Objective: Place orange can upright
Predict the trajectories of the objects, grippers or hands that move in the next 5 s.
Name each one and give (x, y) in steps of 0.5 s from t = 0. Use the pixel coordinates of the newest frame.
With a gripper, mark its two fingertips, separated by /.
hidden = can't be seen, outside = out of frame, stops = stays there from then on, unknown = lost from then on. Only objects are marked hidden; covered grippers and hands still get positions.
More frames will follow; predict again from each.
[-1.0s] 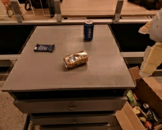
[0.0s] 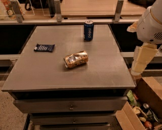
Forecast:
orange soda can: (76, 60) (76, 60) (76, 60) (76, 60) (76, 60) (76, 60) (76, 60) (76, 59) (77, 56) (82, 45) (84, 44)
robot gripper: (135, 74)/(128, 30) (120, 72)/(109, 30) (107, 72)/(94, 32) (97, 72)/(82, 35) (89, 73)/(75, 38) (82, 74)/(69, 42) (77, 72)/(69, 48) (75, 69)/(72, 54) (75, 64)/(73, 51) (77, 53)/(76, 40) (78, 50)/(78, 38)

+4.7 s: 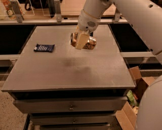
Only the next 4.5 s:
orange soda can: (83, 41) (84, 45) (85, 49) (86, 52) (89, 54) (91, 55) (89, 56) stops
robot gripper: (78, 49)/(77, 36) (77, 50)/(78, 39) (77, 52)/(80, 41) (78, 54)/(83, 44) (82, 54)/(88, 46) (85, 56)/(92, 46) (86, 60)/(93, 42) (87, 65)/(95, 39) (86, 67)/(94, 39) (86, 65)/(93, 37)

